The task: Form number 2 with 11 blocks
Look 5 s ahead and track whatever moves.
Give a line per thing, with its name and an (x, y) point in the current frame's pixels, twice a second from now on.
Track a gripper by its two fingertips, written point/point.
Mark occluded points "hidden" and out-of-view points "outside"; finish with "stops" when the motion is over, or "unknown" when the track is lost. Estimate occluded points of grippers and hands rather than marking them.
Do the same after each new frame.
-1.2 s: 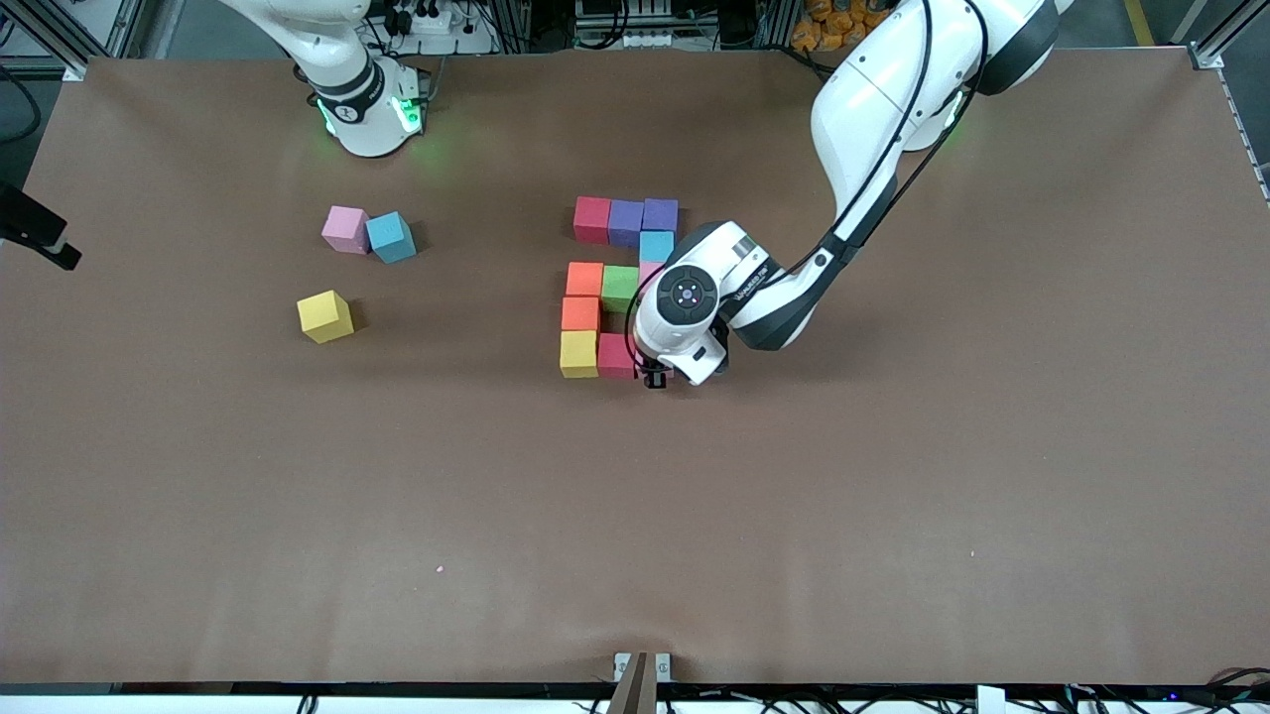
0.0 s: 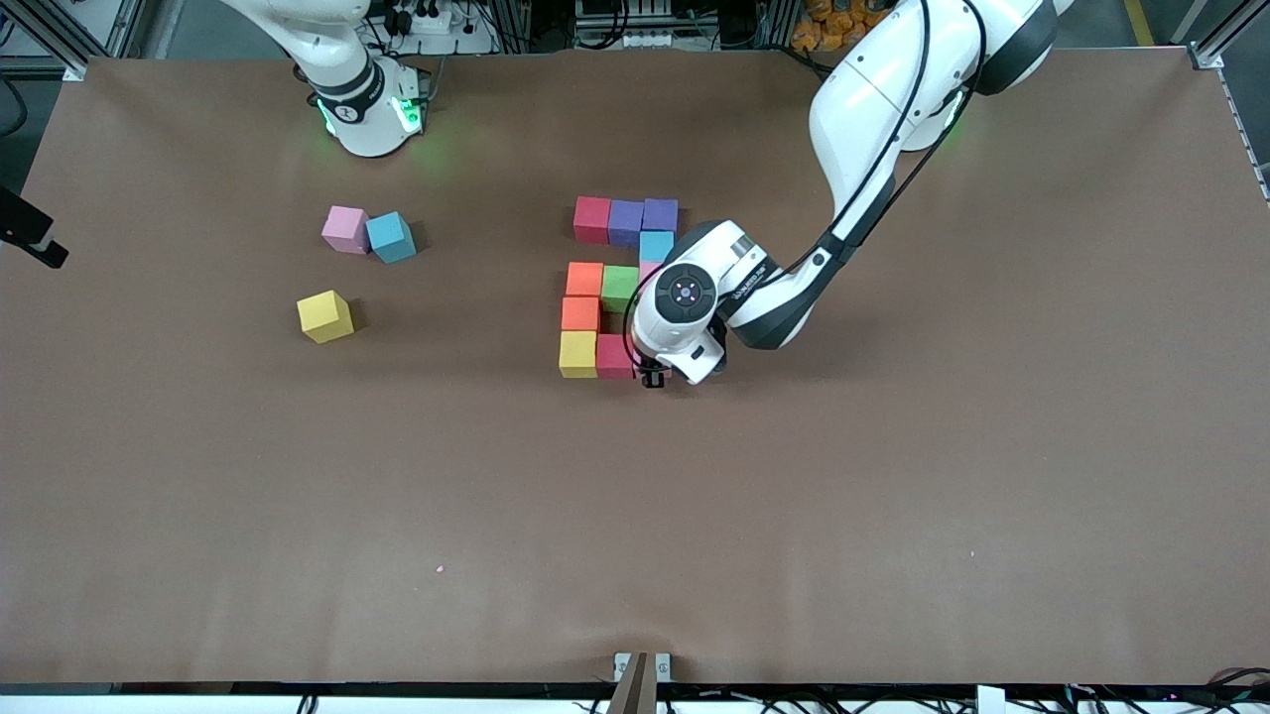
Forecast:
robot's left gripper: (646, 371)/(644, 341) (645, 373)/(642, 339) (643, 373)/(641, 336) (642, 386)/(641, 336) (625, 383)/(628, 330) (663, 387)/(684, 333) (781, 385)/(830, 341) (936, 393)/(1005, 366) (1021, 329)/(1103, 307) (1020, 283)/(1103, 271) (1048, 262)/(1128, 253)

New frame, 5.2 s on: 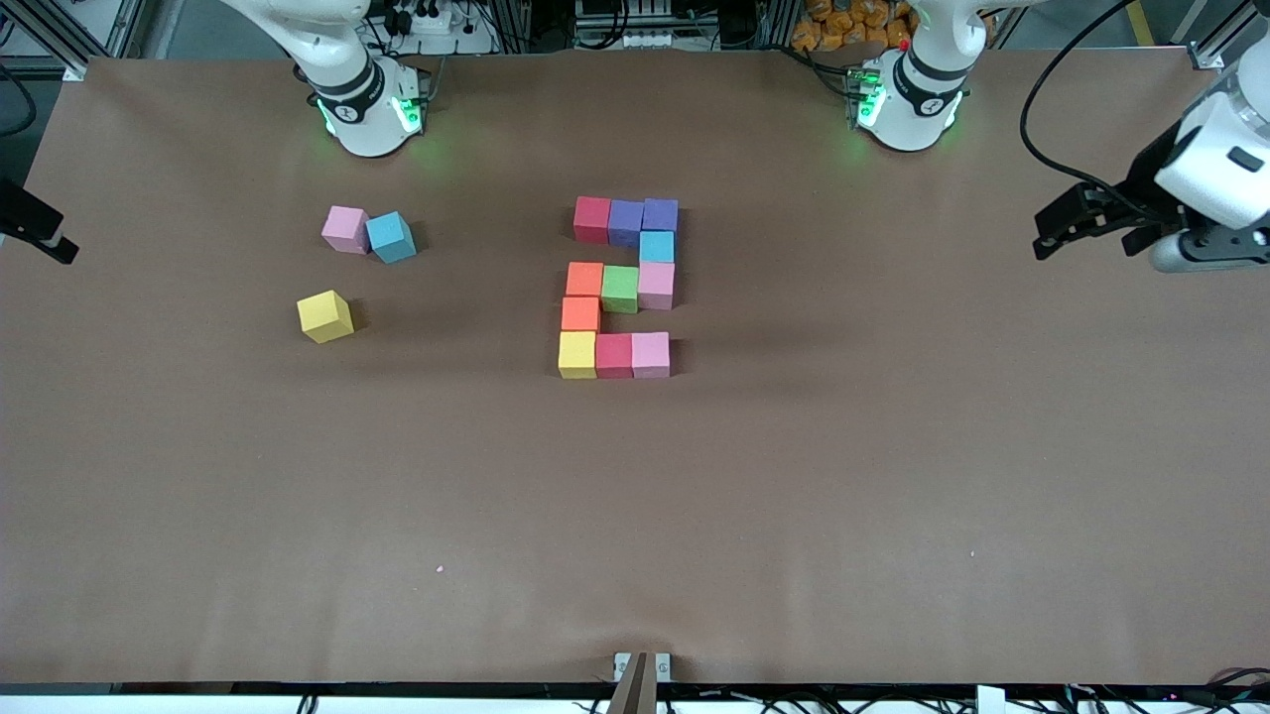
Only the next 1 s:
robot's right gripper: outside/(74, 258) (33, 258)/(119, 258) (36, 259)/(122, 259)

